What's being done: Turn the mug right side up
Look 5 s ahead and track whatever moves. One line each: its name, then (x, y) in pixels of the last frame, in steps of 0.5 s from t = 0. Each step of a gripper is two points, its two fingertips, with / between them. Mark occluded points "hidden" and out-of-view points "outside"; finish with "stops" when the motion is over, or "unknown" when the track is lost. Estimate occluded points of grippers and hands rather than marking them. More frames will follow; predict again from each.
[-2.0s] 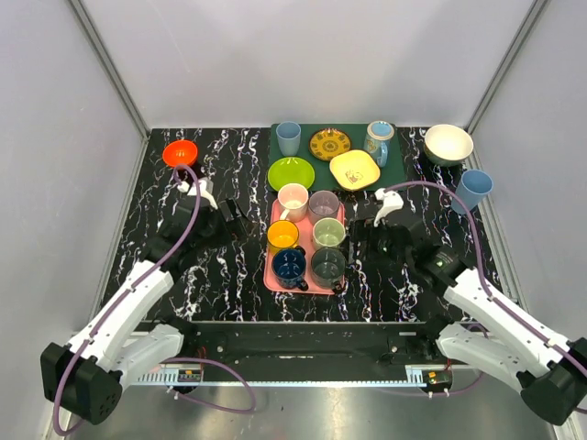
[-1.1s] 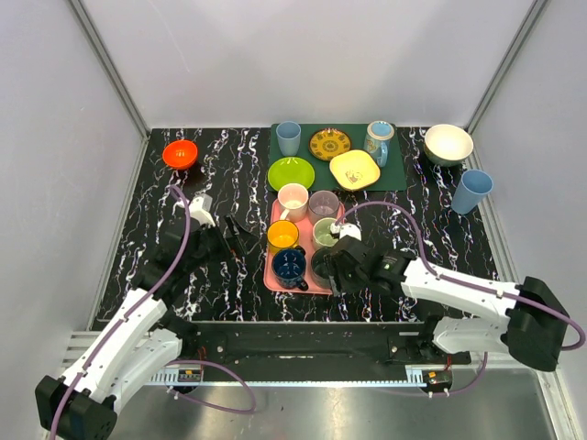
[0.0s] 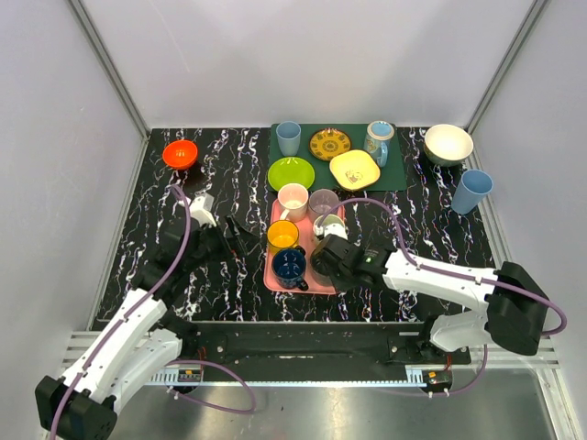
dark grey mug: (327, 263) (322, 250) (306, 201) (287, 188) (282, 184) (285, 181) (289, 176) (267, 177) (229, 193) (232, 183) (244, 174)
robot's left gripper: (237, 243)/(260, 238) (233, 237)/(256, 233) (251, 214)/(261, 222) (266, 216)/(267, 228) (277, 209)/(279, 214) (291, 206)/(290, 206) (293, 201)/(293, 201) (273, 204)/(274, 204) (216, 194)/(219, 193) (232, 189)/(234, 188) (249, 186)/(252, 185)
robot's right gripper: (336, 283)/(340, 281) (333, 271)/(338, 269) (314, 229)/(316, 227) (295, 207)/(294, 208) (290, 213)/(289, 214) (293, 210)/(293, 210) (294, 206)/(294, 206) (297, 222)/(301, 218) (338, 220)/(364, 221) (342, 225)/(368, 225) (343, 229)/(368, 228)

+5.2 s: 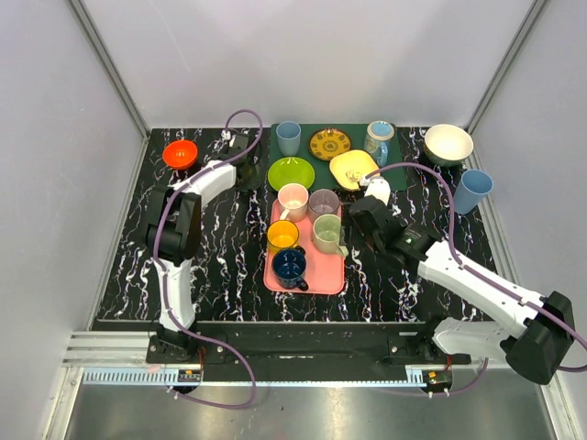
dark blue mug: (289, 269) (289, 269) (289, 269) (289, 269) (288, 254) (286, 237) (291, 209) (284, 201) (281, 195) (282, 188) (286, 184)
robot's left gripper: (247, 187)/(254, 185) (218, 182)/(244, 173) (217, 232)/(246, 224) (212, 243)/(240, 232) (214, 243)/(240, 233) (207, 238)/(232, 229) (224, 222)/(239, 225) (278, 223)/(278, 229) (288, 220)/(287, 225) (293, 212)/(291, 214) (291, 205)/(288, 206)
robot's right gripper: (342, 230)/(368, 229) (324, 248)/(347, 241) (302, 288)/(321, 272) (293, 283)/(309, 270) (300, 279)/(303, 276) (300, 272)/(302, 270) (312, 224)/(313, 224) (299, 225)/(299, 225) (292, 223)/(292, 223) (293, 214)/(294, 214) (295, 215)/(295, 214)

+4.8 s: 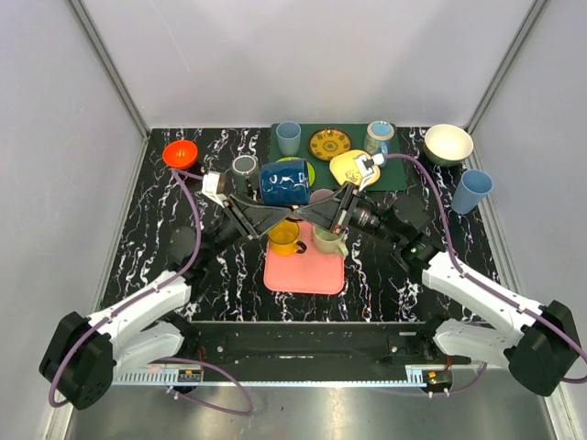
dark blue mug: (284, 184) (289, 183) (269, 179) (205, 154) (210, 167) (216, 180) stops
robot's left gripper: (291, 206)/(289, 208) (294, 206)/(293, 206) (282, 203)/(283, 203) (205, 178)/(208, 176) (209, 206)/(211, 205) (213, 196)/(215, 195) (217, 194)/(223, 191) (197, 199)/(220, 188) (221, 235)/(250, 227) (221, 240)/(249, 233) (224, 241)/(251, 234)
robot's right gripper: (294, 212)/(295, 212) (296, 213)/(297, 212) (295, 230)/(301, 226) (319, 225)/(341, 224) (333, 229)/(358, 228) (334, 231)/(360, 230) (331, 233)/(357, 232) (335, 234)/(361, 232) (329, 247)/(353, 239) (331, 243)/(347, 235) (333, 242)/(345, 236)

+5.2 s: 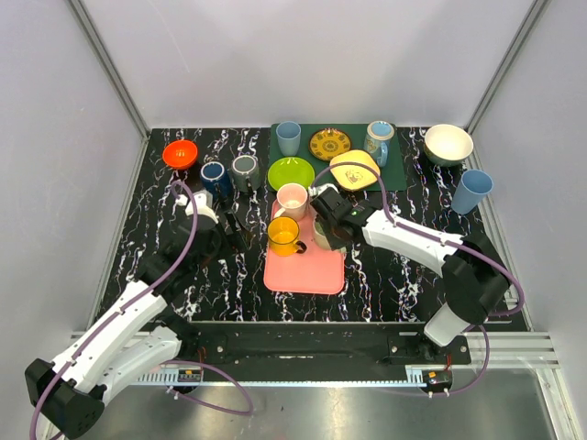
light green mug: (328, 232) (327, 232) (327, 226) (308, 209) (290, 195) (294, 192) (291, 187) (263, 189) (211, 203) (181, 204) (183, 190)
robot's left gripper: (226, 241)/(252, 235) (227, 242)/(252, 235) (225, 246)/(251, 238) (259, 234)/(271, 234) (288, 229)/(289, 235) (303, 213)/(302, 214) (303, 213)/(303, 213) (270, 211)/(271, 211) (176, 215)/(178, 214) (186, 210)/(189, 209) (190, 201)/(192, 200)
robot's right gripper: (335, 242)/(342, 238) (339, 245)/(340, 244) (340, 243)/(341, 242) (322, 226)/(323, 226) (302, 221)/(302, 221) (303, 219)/(303, 219) (307, 219)/(307, 219) (307, 234)/(314, 231) (326, 231)/(341, 230) (331, 233)/(347, 231) (336, 236)/(353, 234)

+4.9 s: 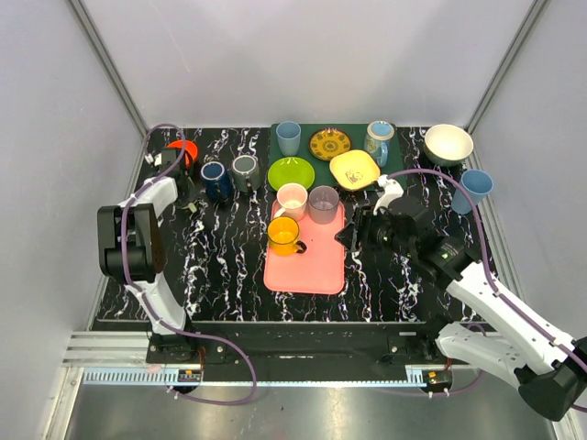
yellow mug: (284, 236) (284, 236) (284, 236) (284, 236) (284, 235) (284, 233) (288, 231) (296, 204) (285, 194) (289, 188) (254, 187)
robot's left gripper: (189, 203)/(191, 201) (183, 202)/(200, 191) (188, 217)/(210, 200) (198, 234)/(223, 221) (205, 243)/(230, 231) (209, 242)/(231, 233) (209, 242)/(232, 230) (248, 233)/(255, 229) (284, 229)/(288, 233) (294, 211)/(295, 212) (298, 210)/(298, 210)
robot's right gripper: (336, 236)/(353, 234) (333, 237)/(351, 235) (301, 250)/(319, 242) (301, 247)/(317, 234) (294, 250)/(308, 238) (296, 244)/(299, 241) (300, 247)/(304, 245) (308, 221)/(310, 221) (298, 215)/(298, 215) (298, 215)/(299, 215) (301, 212)/(302, 212)

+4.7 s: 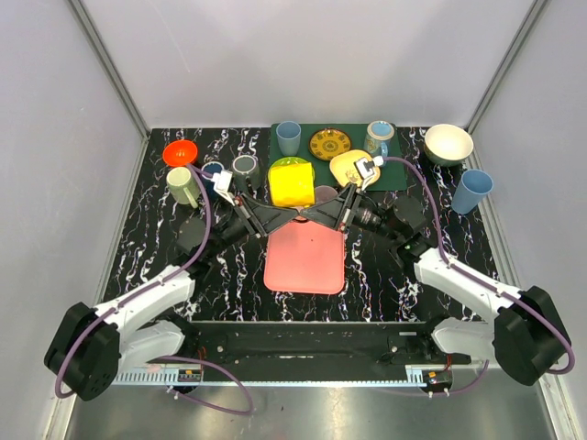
yellow mug: (292, 186) (228, 188) (165, 190) (146, 196) (146, 194) (148, 192) (151, 190) hidden (152, 189) stops
robot's left gripper: (297, 210)/(297, 210) (294, 213)/(294, 213) (180, 198)/(182, 196) (160, 221)/(161, 219) (155, 207)/(157, 205) (158, 201)/(160, 200) (150, 207)/(167, 191) (161, 208)/(185, 185) (257, 205)/(285, 210) (266, 206)/(286, 215) (279, 206)/(290, 212)
robot's right gripper: (300, 213)/(300, 212) (301, 223)/(306, 221) (320, 220)/(342, 220) (324, 229)/(347, 230) (326, 231)/(350, 232) (324, 233)/(348, 234) (324, 233)/(349, 234) (327, 221)/(353, 223) (328, 219)/(353, 221) (334, 227)/(359, 228) (333, 228)/(359, 229)

